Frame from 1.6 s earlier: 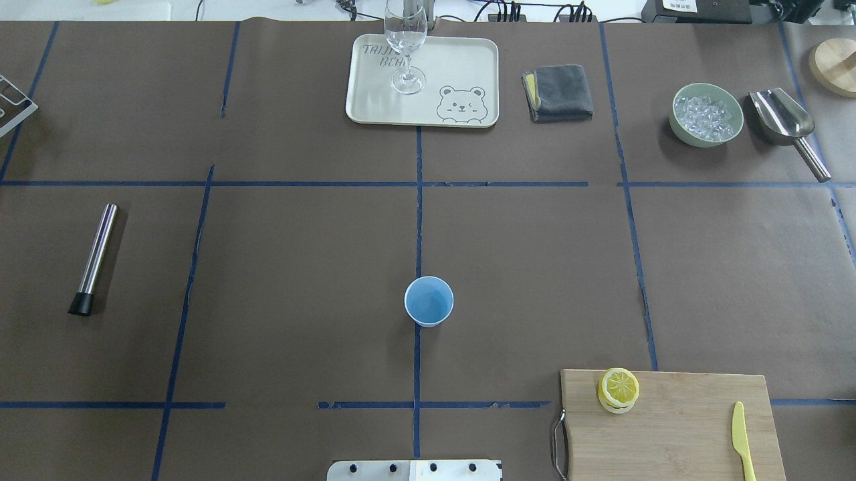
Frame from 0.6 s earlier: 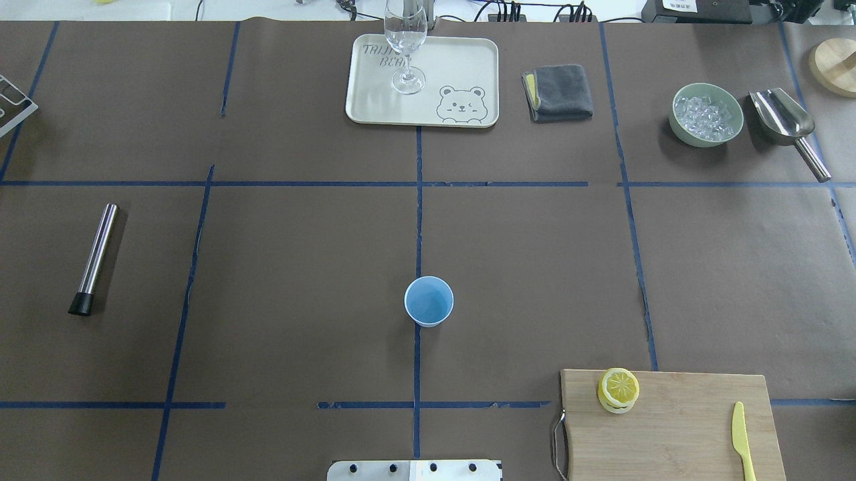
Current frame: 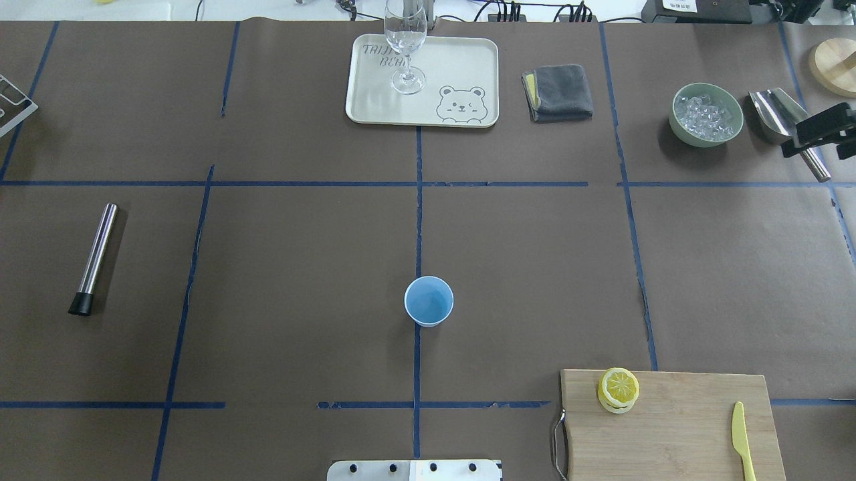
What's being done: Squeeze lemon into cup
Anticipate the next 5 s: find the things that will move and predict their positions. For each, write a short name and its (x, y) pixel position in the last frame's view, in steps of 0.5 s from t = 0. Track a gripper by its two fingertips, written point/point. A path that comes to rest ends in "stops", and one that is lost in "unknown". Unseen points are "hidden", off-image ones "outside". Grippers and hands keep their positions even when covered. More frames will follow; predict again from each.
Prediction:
robot's right gripper: (742, 173)/(796, 176) (641, 253)/(695, 261) (606, 319)/(657, 324) (594, 366)/(646, 367) (592, 382)/(644, 380) (592, 393)/(645, 390) (593, 397)/(645, 394) (596, 400)/(639, 397) (599, 399)/(634, 397) stops

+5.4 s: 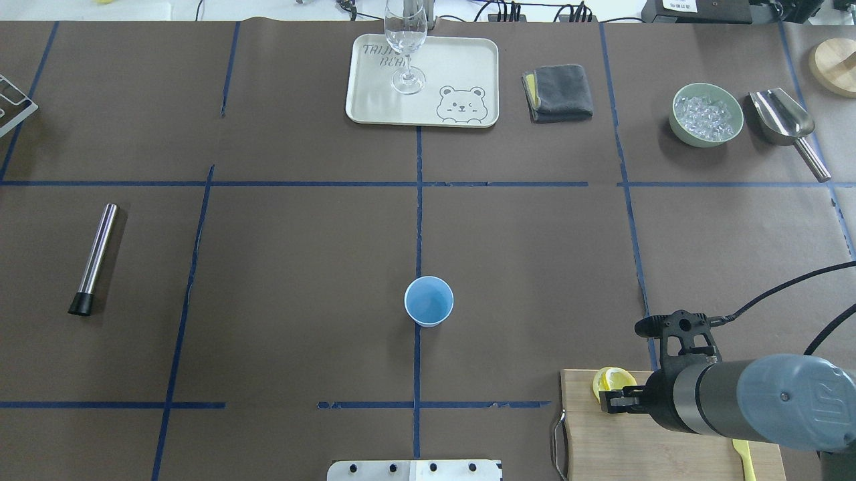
lemon slice: (618, 387) (602, 379) (534, 349) hidden hidden hidden (428, 309) stops
robot's left gripper: outside outside outside outside outside outside outside outside/(4, 173) (16, 199)/(66, 198) (36, 220)/(88, 222) (50, 232)/(98, 238)
robot's right gripper: (605, 401)/(634, 399) (597, 395)/(627, 393) (519, 360)/(552, 361) (412, 310)/(447, 315) (397, 290)/(430, 295) (410, 302)/(442, 307) (401, 301)/(448, 307) (410, 281)/(468, 289) (495, 206)/(552, 208) (584, 148)/(641, 146) (671, 116)/(726, 113)

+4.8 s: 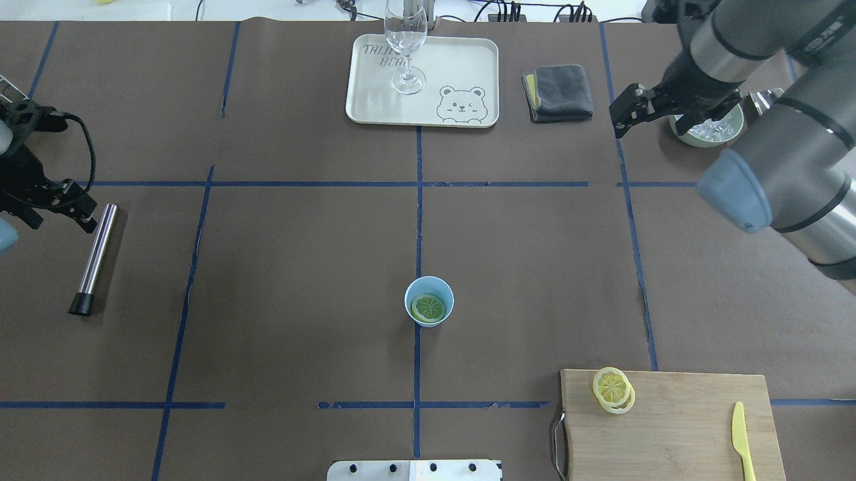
steel muddler with black tip: (94, 259) (94, 259) (95, 259) (93, 252) (105, 217) (160, 166) (248, 144) (305, 145) (337, 167) (360, 199) (384, 230)
robot's left gripper: (42, 227)/(92, 232) (71, 241)/(117, 247) (82, 249)/(122, 256) (96, 252)/(110, 254) (100, 218)/(114, 222) (155, 152)/(170, 158) (251, 138)/(266, 142) (307, 136)/(322, 140) (337, 170)/(352, 173) (357, 207)/(373, 210) (386, 222)/(403, 227)
robot's right gripper: (640, 126)/(696, 123) (690, 108)/(744, 106) (694, 102)/(748, 101) (693, 99)/(747, 99) (701, 95)/(756, 95) (739, 100)/(794, 103) (831, 131)/outside outside outside outside outside

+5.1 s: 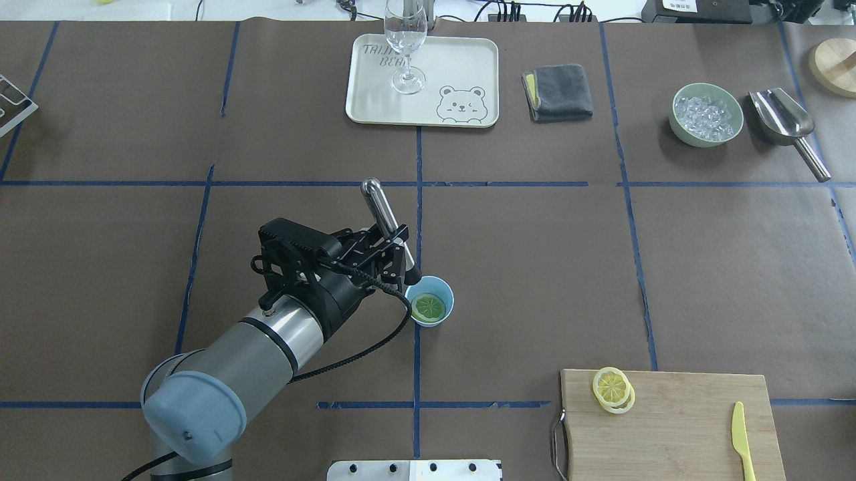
steel muddler with black tip: (392, 232) (410, 236) (421, 243) (425, 258) (425, 264) (427, 273) (430, 277) (433, 275) (428, 238) (398, 184) (324, 164)
robot's left gripper: (389, 223)/(406, 228) (408, 225)/(425, 232) (418, 232)/(435, 240) (422, 249)/(439, 257) (422, 253)/(438, 262) (422, 264)/(438, 272) (426, 274)/(441, 282) (429, 271)/(445, 279) (430, 228)/(446, 237) (396, 169)/(411, 179) (312, 155)/(329, 161)

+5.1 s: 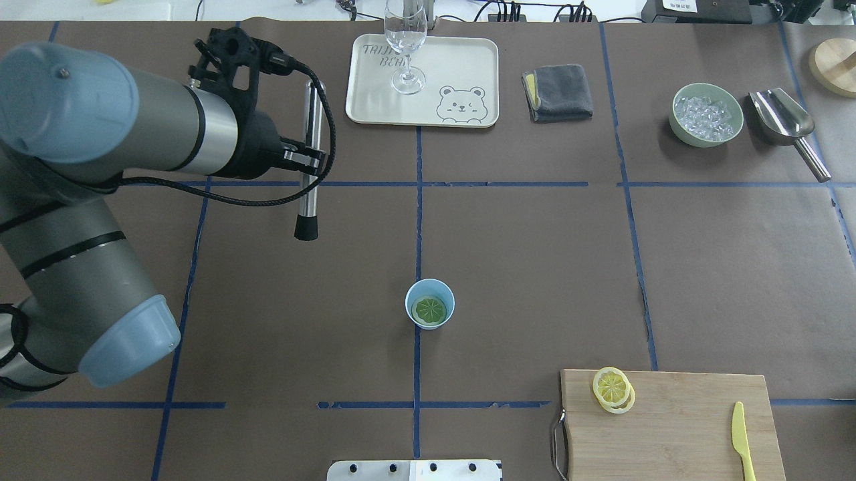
steel muddler with black tip: (310, 160) (210, 182) (149, 226) (112, 258) (104, 266) (96, 273) (79, 272) (73, 271) stops
robot's left gripper: (295, 156)/(312, 161) (206, 178)/(225, 180) (143, 220)/(162, 223) (103, 256)/(121, 258) (98, 264)/(115, 266) (94, 262)/(124, 266) (65, 212)/(124, 217) outside/(43, 120) outside outside outside

